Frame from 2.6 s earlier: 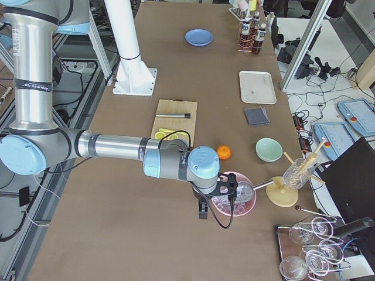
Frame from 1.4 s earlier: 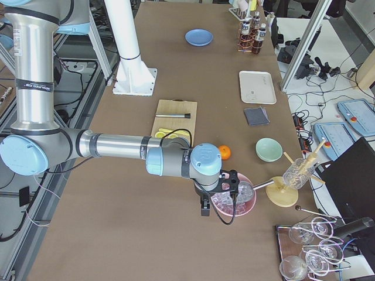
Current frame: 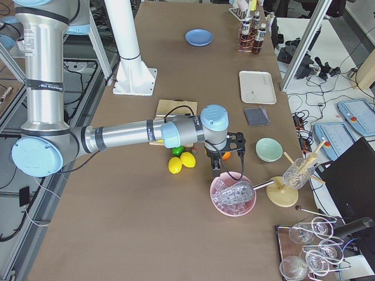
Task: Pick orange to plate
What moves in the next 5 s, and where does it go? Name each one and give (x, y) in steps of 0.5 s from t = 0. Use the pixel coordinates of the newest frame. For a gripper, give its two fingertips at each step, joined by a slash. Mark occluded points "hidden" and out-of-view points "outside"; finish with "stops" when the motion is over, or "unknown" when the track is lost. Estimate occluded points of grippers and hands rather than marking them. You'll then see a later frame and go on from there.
blue plate: (199, 37) (199, 37) (199, 37) (201, 36) (204, 34) (208, 31) (206, 45) (205, 61) (203, 77) (202, 81) (202, 82)
robot's left gripper: outside/(211, 3) (209, 18)/(207, 21) (204, 30)/(202, 33) (202, 32)/(200, 33) (199, 32)/(199, 32) (206, 28)/(206, 28) (211, 38)/(211, 38) (207, 57)/(207, 57) (202, 71)/(202, 71) (203, 73)/(203, 73) (212, 55)/(212, 59)
robot's right gripper: (215, 155)/(216, 175) (217, 144)/(216, 161) (216, 143)/(216, 159) (216, 143)/(216, 159) (217, 143)/(216, 160) (217, 143)/(216, 159) (216, 143)/(216, 159) (216, 143)/(216, 159) (217, 144)/(216, 160) (217, 143)/(217, 160) (219, 138)/(219, 154)

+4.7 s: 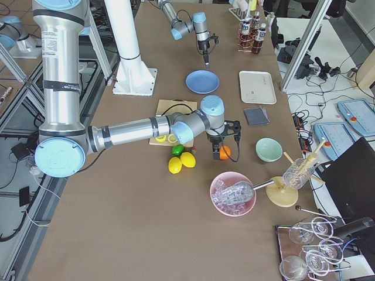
orange: (223, 152) (223, 152) (223, 152) (223, 152) (223, 152) (223, 152) (223, 152) (224, 135) (226, 112) (214, 94) (205, 81)
robot's left gripper: (205, 69)/(205, 71) (215, 43)/(214, 48) (217, 13)/(215, 17) outside/(211, 0) outside stops
robot's right gripper: (217, 142)/(217, 158) (221, 134)/(221, 149) (223, 128)/(224, 142) (222, 132)/(223, 146) (223, 142)/(224, 155) (222, 146)/(224, 160) (222, 146)/(223, 160) (224, 141)/(225, 152) (226, 107)/(225, 116) (213, 84)/(209, 91) (205, 78)/(200, 84)

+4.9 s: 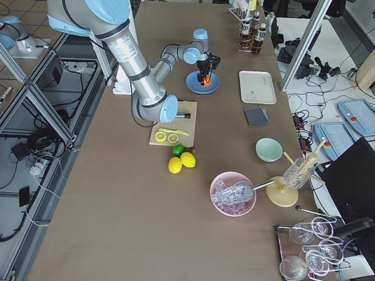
robot's right gripper: (206, 78)/(202, 85) (202, 78)/(198, 84) (202, 79)/(198, 85) (208, 74)/(205, 82) (230, 83)/(228, 93) (240, 117)/(243, 130) (231, 155)/(235, 172) (210, 181)/(211, 200) (208, 182)/(208, 201) (208, 181)/(208, 201) (205, 188)/(203, 209)

